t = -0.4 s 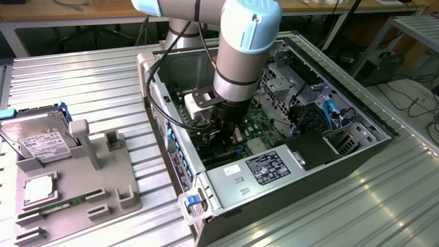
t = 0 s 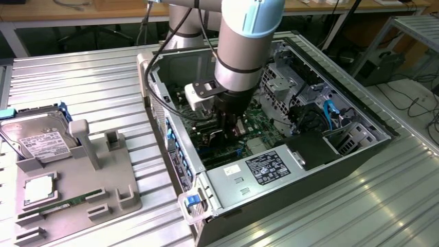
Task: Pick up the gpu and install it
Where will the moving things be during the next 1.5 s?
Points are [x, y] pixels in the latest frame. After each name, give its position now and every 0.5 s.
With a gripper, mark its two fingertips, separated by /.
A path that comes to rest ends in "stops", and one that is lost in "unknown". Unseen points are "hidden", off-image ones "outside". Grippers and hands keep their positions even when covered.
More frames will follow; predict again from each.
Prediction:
gripper: [221, 132]/[225, 140] [222, 124]/[227, 133] [224, 121]/[228, 129] [226, 125]/[226, 125]

